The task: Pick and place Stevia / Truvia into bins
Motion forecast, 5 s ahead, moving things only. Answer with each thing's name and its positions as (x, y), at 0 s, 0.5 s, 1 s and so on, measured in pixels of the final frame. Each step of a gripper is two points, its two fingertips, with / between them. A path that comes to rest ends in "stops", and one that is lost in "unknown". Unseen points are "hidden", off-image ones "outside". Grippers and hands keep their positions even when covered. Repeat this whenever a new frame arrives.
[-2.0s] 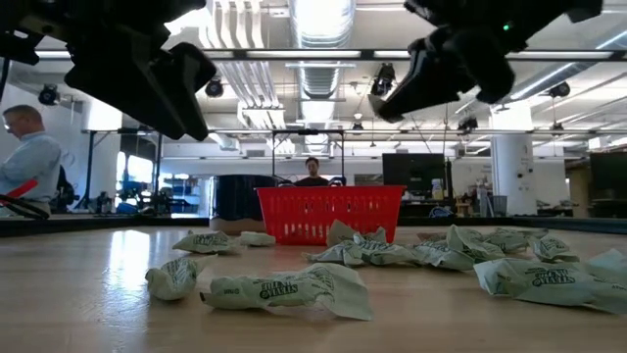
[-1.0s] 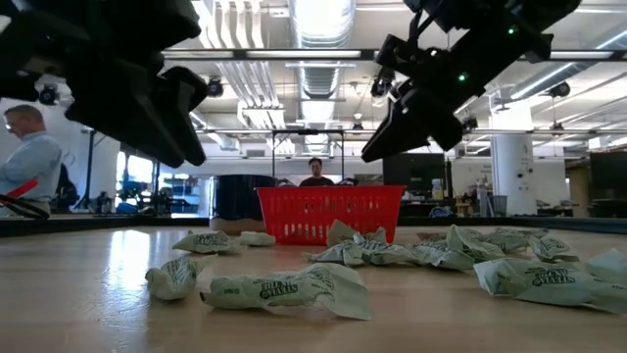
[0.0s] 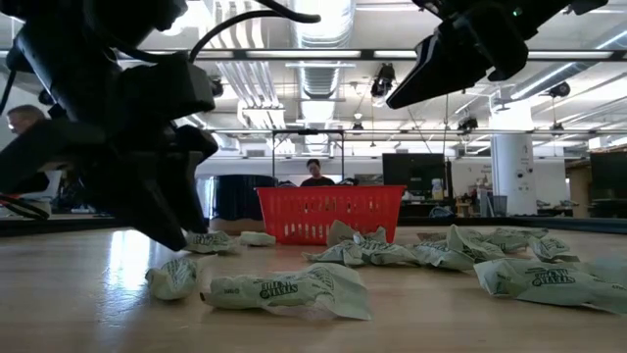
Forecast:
green Stevia packet: (206, 241) (210, 240) (231, 186) (190, 210) (173, 236) (170, 242) (174, 244) (179, 236) (248, 199) (304, 182) (305, 230)
green Stevia packet: (204, 244) (207, 244) (224, 197) (180, 221) (155, 240) stops
robot's left gripper: (201, 237)/(184, 246) (195, 241)/(191, 243) (209, 188)/(208, 188) (171, 203)/(169, 203) (154, 236)/(153, 237) (150, 243)/(149, 243) (159, 254)/(144, 257) (167, 238)/(166, 238) (268, 166)/(268, 166) (292, 172)/(292, 173) (271, 179)/(267, 185)
robot's right gripper: (391, 106)/(389, 105) (392, 107)/(390, 106) (392, 108)/(390, 107) (394, 111)/(393, 110) (395, 112)/(393, 111) (395, 112)/(393, 111) (395, 113)/(394, 112) (396, 114)/(395, 113) (397, 115)/(396, 114) (398, 116)/(397, 116) (482, 171)/(478, 172)

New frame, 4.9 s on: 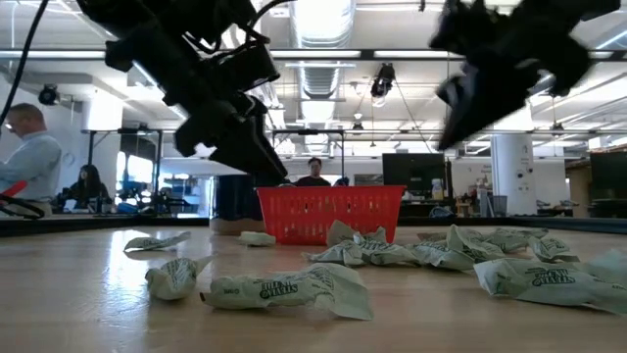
green Stevia packet: (522, 235) (522, 235) (521, 235) (520, 234) (506, 223) (442, 162) (374, 99) (351, 140) (343, 203) (341, 225) (341, 225)
robot's left gripper: (282, 176)/(279, 181) (254, 143)/(244, 145) (225, 57)/(209, 50) (219, 58)/(202, 52) (216, 60)/(198, 54) (182, 114)/(164, 111) (166, 158)/(151, 161) (170, 161)/(156, 164) (171, 170)/(158, 174) (174, 229)/(163, 236) (179, 253)/(170, 257)
robot's right gripper: (449, 154)/(445, 154) (515, 198)/(510, 197) (537, 233)/(527, 228) (539, 242)/(531, 237) (532, 236)/(532, 236) (445, 161)/(445, 161) (383, 99)/(383, 99) (358, 148)/(358, 148) (362, 145)/(360, 143) (395, 120)/(391, 121) (402, 117)/(398, 118)

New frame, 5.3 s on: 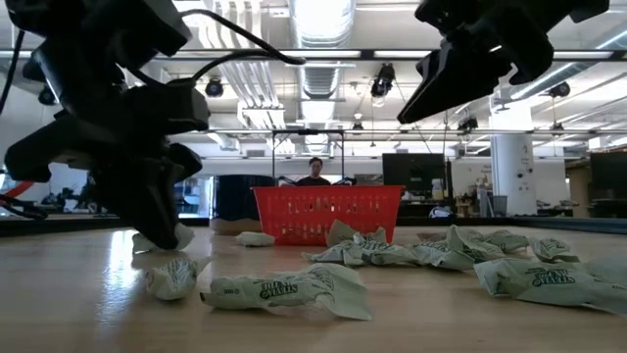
green Stevia packet: (163, 239) (221, 167) (268, 160) (298, 188) (302, 224) stops
crumpled sweetener packet: (435, 238) (435, 238) (435, 238) (435, 238) (435, 238) (435, 238) (435, 238) (435, 238) (438, 237) (417, 203) (397, 169)
robot's left gripper: (173, 247)/(172, 248) (233, 169)/(233, 169) (289, 152)/(289, 152) (300, 165)/(300, 167) (300, 156)/(300, 159) (279, 84)/(270, 79) outside outside outside outside (183, 56)/(155, 43)
robot's right gripper: (405, 121)/(401, 122) (444, 161)/(442, 160) (462, 172)/(459, 171) (468, 181)/(466, 179) (462, 197)/(460, 196) (454, 212)/(450, 209) (447, 225)/(440, 221) (441, 237)/(437, 234) (444, 239)/(442, 238) (441, 231)/(440, 231) (418, 172)/(418, 172)

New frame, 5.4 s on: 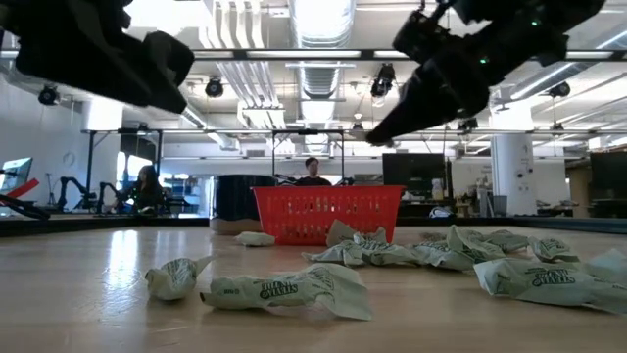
green Stevia packet: (256, 238) (256, 238) (256, 238) (253, 234) (240, 216) (227, 197) (240, 165) (288, 150) hidden hidden hidden
robot's left gripper: (180, 106)/(152, 100) (197, 133)/(175, 132) (228, 200)/(218, 212) (249, 221)/(242, 228) (249, 244)/(243, 250) (214, 245)/(214, 245) (239, 165)/(239, 165) (293, 135)/(293, 135) (311, 162)/(311, 163) (286, 148)/(285, 152) (262, 92)/(253, 89)
robot's right gripper: (368, 141)/(368, 141) (350, 163)/(350, 162) (358, 144)/(355, 142) (372, 119)/(368, 119) (377, 115)/(372, 115) (391, 130)/(386, 130) (446, 155)/(445, 154) (467, 175)/(465, 174) (468, 178)/(467, 176) (483, 204)/(479, 204) (494, 221)/(487, 222)

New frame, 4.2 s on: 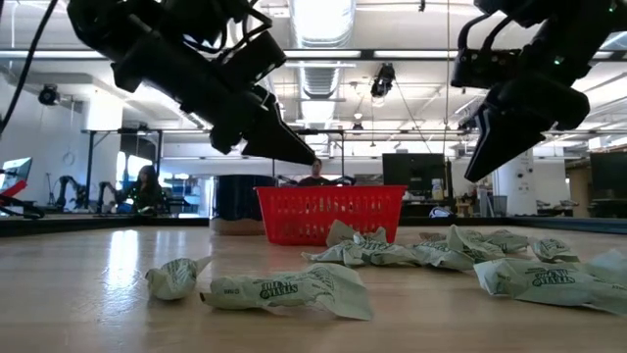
green Stevia packet: (504, 239) (504, 239) (505, 240) (506, 240) (471, 190) (414, 123) (373, 123) hidden hidden hidden hidden
green Stevia packet: (176, 277) (176, 277) (176, 277) (176, 277) (176, 277) (176, 277) (176, 277) (176, 277) (176, 277) (176, 277) (193, 246)
robot's left gripper: (311, 157)/(312, 162) (272, 126)/(267, 128) (258, 85)/(247, 81) (256, 85)/(244, 82) (240, 111)/(226, 110) (230, 129)/(216, 130) (218, 136)/(199, 134) (216, 136)/(197, 133) (185, 153)/(136, 150) (197, 216)/(132, 230) (210, 263)/(157, 284)
robot's right gripper: (471, 181)/(469, 180) (498, 220)/(493, 220) (497, 234)/(490, 234) (500, 248)/(497, 248) (494, 212)/(493, 212) (399, 104)/(399, 104) (363, 129)/(363, 129) (363, 131)/(364, 129) (404, 132)/(400, 130) (415, 128)/(410, 127) (415, 130)/(411, 128)

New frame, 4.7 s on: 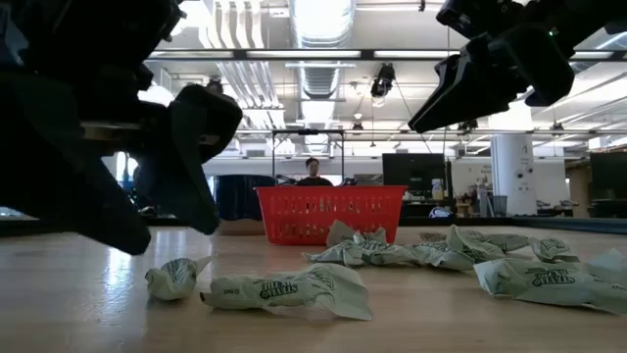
green Stevia packet: (176, 277) (204, 226) (231, 174) (284, 103) hidden hidden hidden hidden hidden hidden hidden
green Stevia packet: (472, 237) (472, 237) (472, 237) (472, 237) (472, 237) (472, 237) (472, 237) (473, 235) (467, 219) (426, 160) (375, 146)
green Stevia packet: (289, 291) (295, 291) (301, 291) stops
robot's left gripper: (207, 234)/(148, 250) (208, 269)/(165, 287) (196, 244)/(196, 244) (283, 112)/(283, 112) (300, 141)/(300, 142) (295, 134)/(294, 140) (284, 90)/(278, 92) (271, 46)/(261, 43) (270, 45)/(260, 42) (260, 66)/(249, 64) (257, 70)/(245, 69)
robot's right gripper: (415, 130)/(411, 128) (415, 130)/(411, 128) (422, 139)/(418, 137) (429, 147)/(425, 145) (451, 159)/(445, 159) (479, 195)/(472, 195) (465, 211)/(459, 209) (471, 240)/(464, 235) (473, 233)/(473, 233) (418, 145)/(418, 145) (372, 151)/(372, 151)

